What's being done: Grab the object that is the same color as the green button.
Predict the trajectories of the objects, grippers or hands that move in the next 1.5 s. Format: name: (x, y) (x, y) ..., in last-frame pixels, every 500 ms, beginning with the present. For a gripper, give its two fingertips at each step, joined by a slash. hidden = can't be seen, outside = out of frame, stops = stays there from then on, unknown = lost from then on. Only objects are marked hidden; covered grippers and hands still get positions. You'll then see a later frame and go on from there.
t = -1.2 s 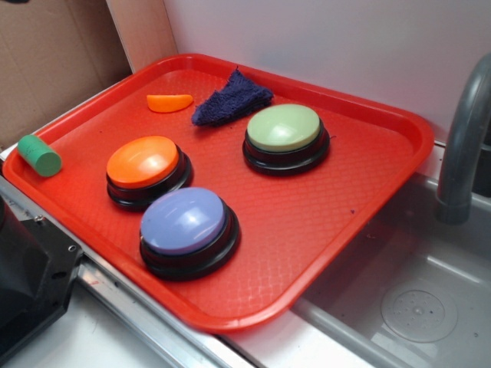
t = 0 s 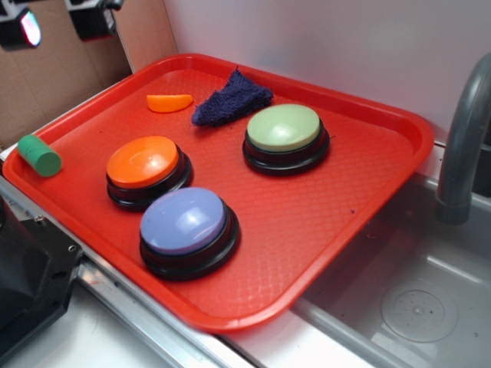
robot's right gripper: (29, 54)/(91, 45) outside/(39, 88) (11, 150)/(64, 130) (12, 150)/(65, 129)

